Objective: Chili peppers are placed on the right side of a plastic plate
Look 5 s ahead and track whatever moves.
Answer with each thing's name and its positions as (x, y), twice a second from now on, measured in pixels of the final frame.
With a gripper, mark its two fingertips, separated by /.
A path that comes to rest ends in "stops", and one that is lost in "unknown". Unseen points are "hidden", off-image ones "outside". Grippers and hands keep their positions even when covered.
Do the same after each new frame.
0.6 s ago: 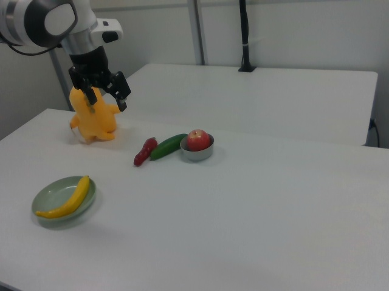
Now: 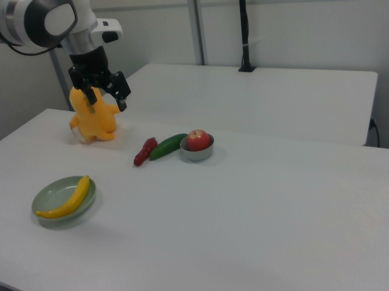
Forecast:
red chili pepper: (145, 152) (145, 152) (145, 152) (145, 152) (145, 152) (145, 152) (145, 152) (145, 151) (145, 151) (143, 141) (131, 144)
gripper: (123, 110)/(96, 104) (112, 115)/(85, 109) (121, 108)/(94, 104) (133, 114)/(110, 108) (139, 129)/(118, 123) (142, 143)/(123, 138) (145, 151)/(126, 146) (147, 158)/(131, 155) (144, 158)/(137, 157) (143, 151)/(136, 150) (135, 130)/(129, 129)

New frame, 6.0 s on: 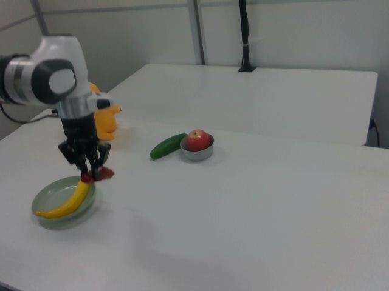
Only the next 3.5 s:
red chili pepper: (98, 175) (95, 192) (93, 209) (92, 218) stops
gripper: (97, 180)/(87, 179) (98, 203)/(89, 201) (90, 209)/(79, 206) (95, 208)/(69, 199) (90, 174)/(68, 162) (92, 122)/(75, 107) (98, 115)/(80, 103) (113, 110)/(86, 105)

